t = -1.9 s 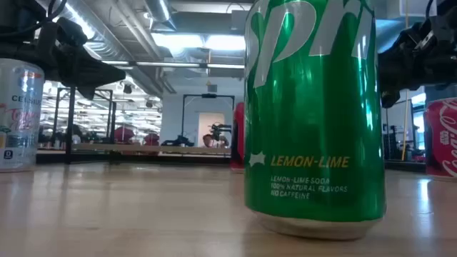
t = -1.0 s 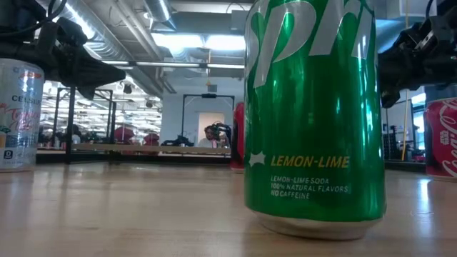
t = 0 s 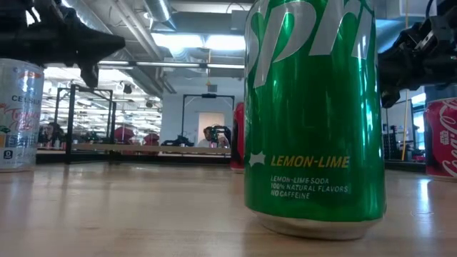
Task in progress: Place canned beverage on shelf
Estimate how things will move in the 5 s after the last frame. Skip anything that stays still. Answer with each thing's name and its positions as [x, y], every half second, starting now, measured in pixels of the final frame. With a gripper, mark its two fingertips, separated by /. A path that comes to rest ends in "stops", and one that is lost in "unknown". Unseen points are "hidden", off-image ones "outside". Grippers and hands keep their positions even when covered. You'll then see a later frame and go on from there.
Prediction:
robot's left gripper: [126, 43]/[126, 42] [124, 18]/[123, 16] outside outside outside [114, 17]/outside [71, 36]/[60, 14] [48, 55]/[30, 38] [33, 66]/[12, 52] [27, 73]/[7, 60] [21, 88]/[4, 78]
robot's right gripper: [357, 70]/[356, 72] [355, 70]/[354, 72] [354, 69]/[353, 72] [353, 71]/[353, 73] [354, 64]/[352, 78] [355, 59]/[351, 82] [356, 64]/[352, 86] stops

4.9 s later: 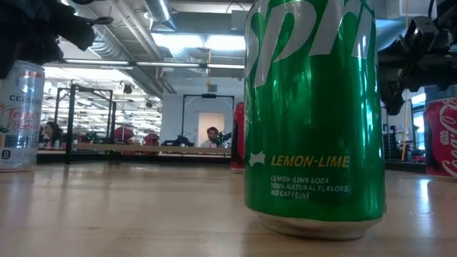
white Celsius can: [15, 115] [44, 102] [86, 80] [145, 63] [171, 75] [189, 93] [200, 69] [211, 46] [224, 27] [239, 14] [241, 7]
robot's left gripper: [17, 87]/outside [31, 88]/[20, 81] [82, 57]/[77, 48] [143, 45]/[140, 37] [166, 69]/[163, 65] [184, 76]/[181, 74] [202, 28]/[201, 20] [204, 15]/[202, 5] [209, 12]/[209, 1] [222, 7]/outside [231, 1]/outside
robot's right gripper: [356, 65]/[352, 87] [356, 66]/[352, 87] [355, 59]/[351, 81] [350, 44]/[346, 68] [334, 39]/[333, 60] [319, 36]/[319, 52] [286, 6]/[285, 17] [277, 16]/[274, 32] [271, 5]/[273, 21] [271, 9]/[265, 29] [254, 25]/[251, 40]

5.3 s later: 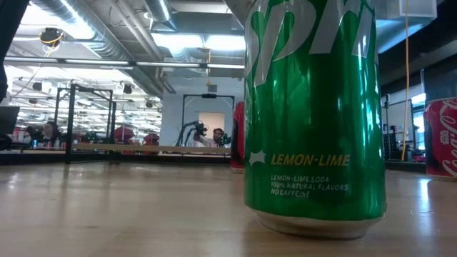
white Celsius can: [243, 3] hidden hidden hidden hidden hidden hidden [224, 37] [221, 73] [222, 91] [226, 103]
robot's left gripper: [231, 2]/outside outside outside outside outside outside outside [234, 26]/[237, 17] [229, 62]/[232, 55] [229, 74]/[231, 67] [235, 93]/[236, 87]
robot's right gripper: [255, 26]/[252, 37] [273, 8]/[273, 19] [273, 0]/[272, 11] outside outside outside outside outside/[302, 3] outside/[298, 16] [285, 8]/[291, 24] [280, 9]/[286, 26]

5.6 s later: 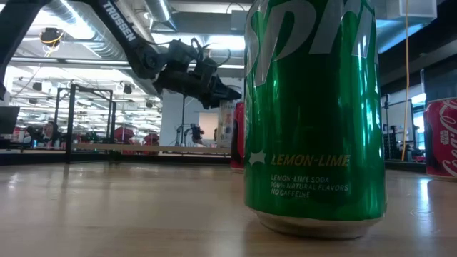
robot's left gripper: [239, 102]/[241, 96] [242, 103]/[245, 94] [231, 67]/[235, 56] [217, 47]/[223, 34] [218, 47]/[223, 32] [218, 46]/[223, 32] [218, 46]/[223, 32] [218, 46]/[223, 32] [220, 46]/[224, 29] [219, 56]/[223, 38] [215, 64]/[219, 46]
robot's right gripper: [281, 9]/[286, 25] [282, 15]/[289, 31] [291, 32]/[303, 41] [333, 72]/[349, 75] [339, 84]/[355, 87] [352, 92]/[369, 92] [351, 95]/[375, 96] [353, 114]/[374, 113] [358, 117]/[371, 116] [326, 89]/[337, 91] [307, 42]/[315, 51]

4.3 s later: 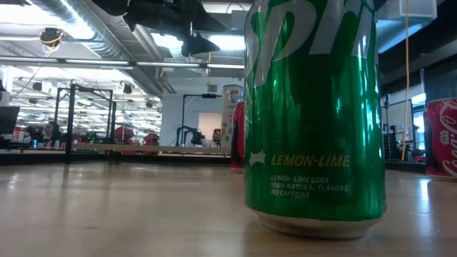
robot's left gripper: [221, 48]/[226, 31] [215, 63]/[220, 45] [215, 64]/[219, 46] [217, 62]/[221, 43] [220, 58]/[224, 39] [226, 49]/[234, 26] [267, 46]/[283, 24] [286, 85]/[307, 72] [285, 98]/[307, 88] [286, 106]/[306, 99] [290, 94]/[305, 88]
robot's right gripper: [343, 105]/[355, 106] [304, 51]/[314, 58] [310, 65]/[318, 72] [296, 96]/[305, 100] [287, 101]/[299, 106] [291, 54]/[300, 67] [339, 21]/[338, 41] [361, 10]/[358, 32] [367, 9]/[360, 30] stops

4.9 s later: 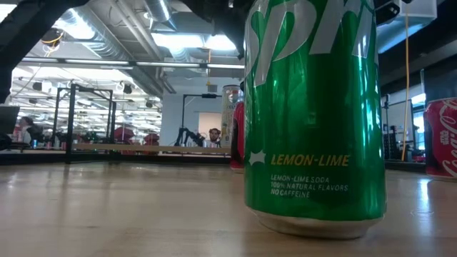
white Celsius can: hidden hidden [231, 78] [231, 101] [230, 107] [229, 110] [228, 112] stops
robot's left gripper: [289, 103]/[303, 97] [268, 24]/[278, 12] [234, 62]/[243, 56] [234, 84]/[240, 79] [233, 88]/[239, 83] [232, 89]/[237, 84] [232, 94]/[238, 90] [231, 96]/[237, 91] [231, 82]/[239, 73] [230, 49]/[235, 35] [236, 39]/[250, 16]
robot's right gripper: [368, 9]/[360, 29] [368, 9]/[360, 29] [361, 7]/[356, 28] [358, 8]/[358, 30] [350, 20]/[353, 37] [348, 22]/[351, 39] [348, 22]/[352, 39] [348, 22]/[352, 39] [348, 21]/[352, 39] [349, 19]/[352, 38] [359, 8]/[354, 35]

